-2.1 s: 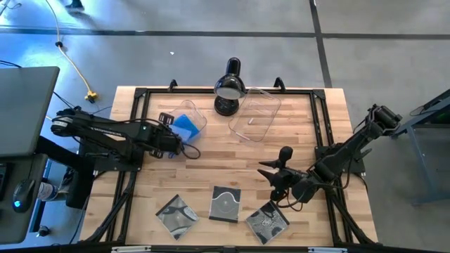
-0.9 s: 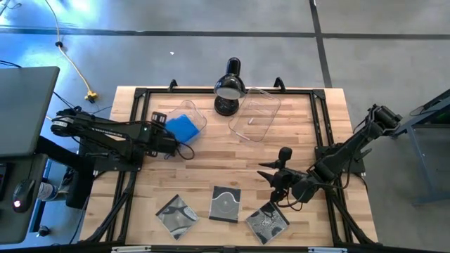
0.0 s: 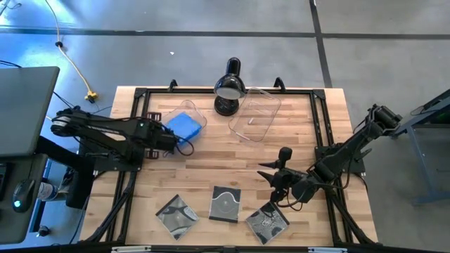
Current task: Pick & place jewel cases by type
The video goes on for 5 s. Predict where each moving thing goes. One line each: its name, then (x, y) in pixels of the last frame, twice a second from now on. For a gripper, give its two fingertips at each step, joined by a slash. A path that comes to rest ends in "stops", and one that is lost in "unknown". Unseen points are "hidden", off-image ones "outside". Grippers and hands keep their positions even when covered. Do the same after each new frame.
black jewel case with clear lid: (225, 204) (225, 204) (225, 204) (225, 204) (224, 203) (223, 190) (221, 176) (221, 172) stops
black jewel case with clear lid: (267, 223) (267, 223) (267, 223) (267, 223) (267, 223) (266, 222) (263, 217) stops
robot's left gripper: (158, 129)/(157, 137) (186, 145)/(186, 153) (197, 177)/(197, 185) (210, 199)/(208, 207) (211, 199)/(210, 208) (211, 201)/(210, 209) (204, 188)/(205, 196) (204, 181)/(208, 187) stops
robot's right gripper: (258, 171)/(259, 164) (249, 176)/(249, 170) (242, 197)/(240, 190) (237, 218)/(234, 213) (230, 226)/(226, 221) (227, 206)/(224, 201) (224, 185)/(222, 180) (240, 164)/(238, 158) (238, 155)/(236, 151) (238, 156)/(236, 151) (239, 165)/(236, 160)

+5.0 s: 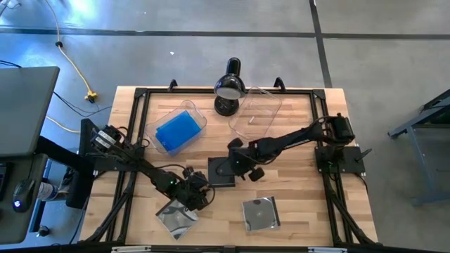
black jewel case with clear lid: (221, 172) (222, 174) (223, 176) (223, 178) (224, 181) (224, 178) (224, 177) (224, 179) (226, 179) stops
robot's left gripper: (207, 183)/(210, 189) (207, 183)/(210, 190) (209, 186)/(211, 194) (208, 185)/(209, 193) (207, 185)/(209, 193) (207, 187)/(208, 194) (207, 186)/(208, 194) (207, 186)/(209, 193) (210, 189)/(210, 197) (207, 191)/(207, 199) (205, 175)/(205, 183)
robot's right gripper: (239, 165)/(236, 160) (238, 158)/(235, 154) (232, 161)/(229, 156) (238, 173)/(234, 169) (240, 177)/(237, 172) (243, 171)/(241, 166) (243, 171)/(241, 166) (243, 170)/(241, 165) (245, 175)/(243, 170) (247, 182)/(246, 176) (244, 184)/(244, 178)

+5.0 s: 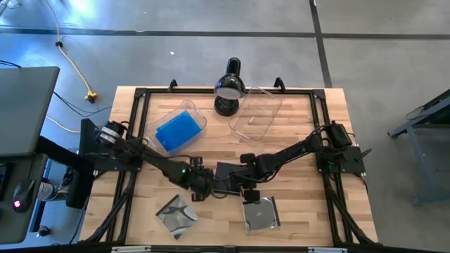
black jewel case with clear lid: (229, 179) (229, 175) (231, 174) (231, 174) (231, 172) (231, 171) (231, 169) (231, 166) (231, 166) (228, 168) (224, 170)
robot's left gripper: (205, 175)/(205, 183) (208, 175)/(209, 183) (210, 178)/(210, 183) (217, 175)/(217, 179) (219, 173)/(219, 178) (230, 170)/(230, 175) (228, 171)/(228, 177) (226, 162)/(226, 172) (225, 160)/(225, 170) (228, 167)/(226, 175) (226, 173)/(223, 178)

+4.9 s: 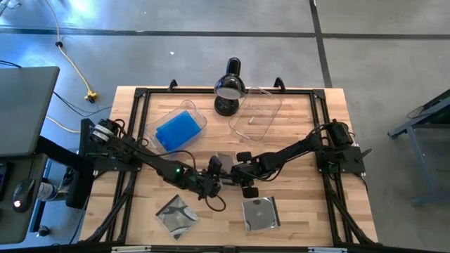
black jewel case with clear lid: (225, 169) (221, 171) (223, 171) (226, 171) (231, 163) (240, 150) (249, 136) (255, 131) (254, 131) (255, 127) (256, 120)
robot's left gripper: (227, 173)/(224, 179) (224, 178)/(223, 180) (224, 177)/(223, 179) (228, 176)/(227, 178) (228, 171)/(228, 171) (240, 148)/(240, 150) (251, 134)/(251, 135) (253, 130)/(252, 132) (251, 129)/(250, 133) (248, 130)/(247, 137) (245, 139)/(244, 145)
robot's right gripper: (239, 182)/(238, 176) (239, 182)/(238, 176) (244, 183)/(242, 177) (252, 180)/(250, 174) (267, 169)/(267, 163) (274, 169)/(274, 162) (276, 171)/(276, 165) (276, 170)/(276, 164) (268, 172)/(269, 166) stops

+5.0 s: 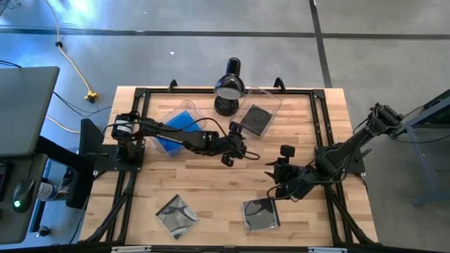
black jewel case with clear lid: (177, 217) (177, 217) (177, 217) (179, 215) (181, 212) (183, 209) (191, 206) (201, 202) (210, 198) (214, 199) (215, 198)
robot's left gripper: (245, 139)/(244, 145) (240, 159)/(239, 164) (207, 189)/(207, 189) (175, 218)/(175, 218) (163, 237)/(163, 237) (168, 221)/(168, 221) (183, 201)/(183, 201) (193, 195)/(193, 195) (194, 201)/(194, 201) (200, 202)/(200, 202) (203, 200)/(203, 200)
robot's right gripper: (265, 173)/(265, 166) (262, 145)/(263, 141) (254, 131)/(254, 131) (246, 138)/(246, 138) (237, 167)/(237, 167) (226, 180)/(226, 179) (220, 176)/(220, 175) (224, 190)/(223, 185) (230, 194)/(229, 189) stops

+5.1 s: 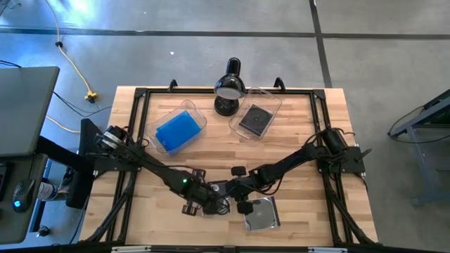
robot's left gripper: (200, 196)/(200, 196) (197, 202)/(197, 202) (199, 203)/(199, 203) (202, 200)/(202, 200) (204, 198)/(204, 198) (215, 192)/(215, 192) (217, 189)/(216, 194) (216, 187)/(214, 193) stops

